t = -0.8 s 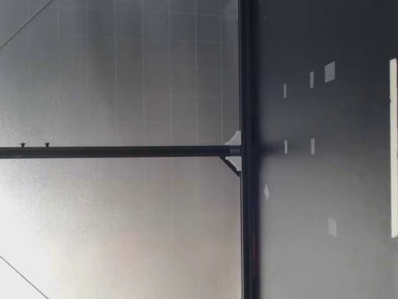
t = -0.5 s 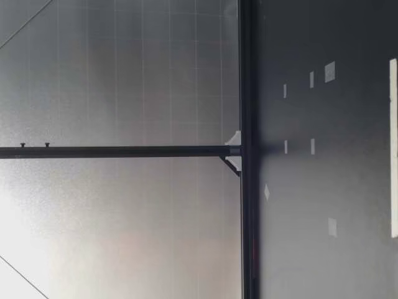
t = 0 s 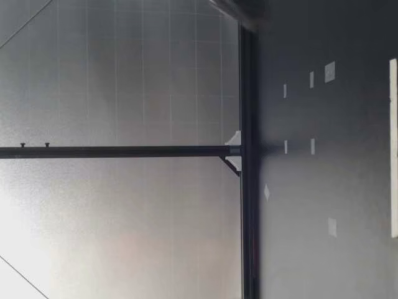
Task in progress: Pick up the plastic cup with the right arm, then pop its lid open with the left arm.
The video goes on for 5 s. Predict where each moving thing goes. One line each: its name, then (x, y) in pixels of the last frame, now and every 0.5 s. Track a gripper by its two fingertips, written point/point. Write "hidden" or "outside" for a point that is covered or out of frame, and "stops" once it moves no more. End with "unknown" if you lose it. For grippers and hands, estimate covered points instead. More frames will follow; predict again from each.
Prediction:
clear plastic cup: hidden hidden hidden hidden hidden hidden hidden hidden hidden (141, 102) (157, 135)
clear plastic lid: hidden hidden hidden hidden hidden hidden hidden hidden hidden (117, 108) (104, 134)
right gripper: (254, 30)/(249, 24) outside outside outside outside outside outside outside outside (159, 100)/(178, 97) (178, 138)/(187, 133)
left gripper: outside outside outside outside outside outside outside outside outside (177, 227)/(223, 228) (99, 220)/(181, 210)

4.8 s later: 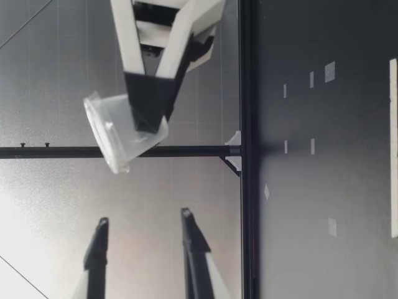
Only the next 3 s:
clear plastic cup: (127, 130) (201, 142) (232, 146) (128, 123) (157, 124) (164, 127) (174, 129)
right gripper: (147, 131)/(163, 127) (226, 147)/(223, 142) (259, 154)/(249, 152) (147, 133)/(165, 142) (180, 131)/(194, 143) (187, 134)/(200, 145) (199, 136)/(210, 146)
left gripper: (104, 219)/(185, 209) (92, 221)/(175, 210) (91, 231)/(166, 216) (140, 259)/(168, 235) (191, 249)/(185, 225) (191, 250)/(185, 225) (193, 258)/(186, 231)

